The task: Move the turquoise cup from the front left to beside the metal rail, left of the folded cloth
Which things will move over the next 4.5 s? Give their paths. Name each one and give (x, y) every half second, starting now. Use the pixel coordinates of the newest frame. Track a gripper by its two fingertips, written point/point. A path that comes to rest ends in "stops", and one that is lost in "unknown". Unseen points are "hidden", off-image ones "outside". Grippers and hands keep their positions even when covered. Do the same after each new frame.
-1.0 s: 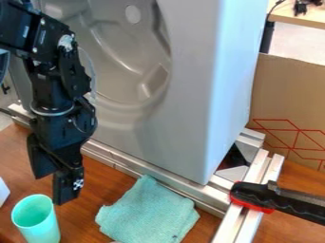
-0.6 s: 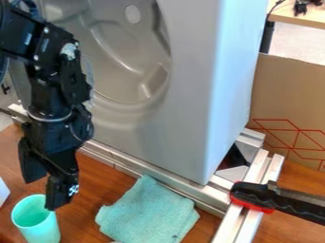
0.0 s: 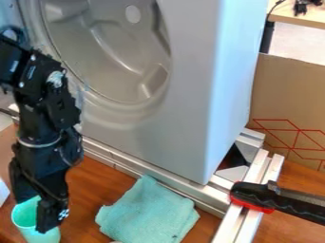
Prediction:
turquoise cup: (37, 222) (37, 222) (37, 223) (32, 227) (39, 197) (55, 171) (69, 164) (70, 168) (68, 170) (65, 172)
black robot gripper: (43, 231)/(21, 201) (44, 241)/(29, 214) (47, 241)/(31, 221) (43, 241)/(29, 231) (48, 212)/(38, 198) (60, 183)/(51, 168) (72, 174)/(63, 159) (64, 179)/(52, 163) (46, 181)/(29, 162) (28, 183)/(5, 161)

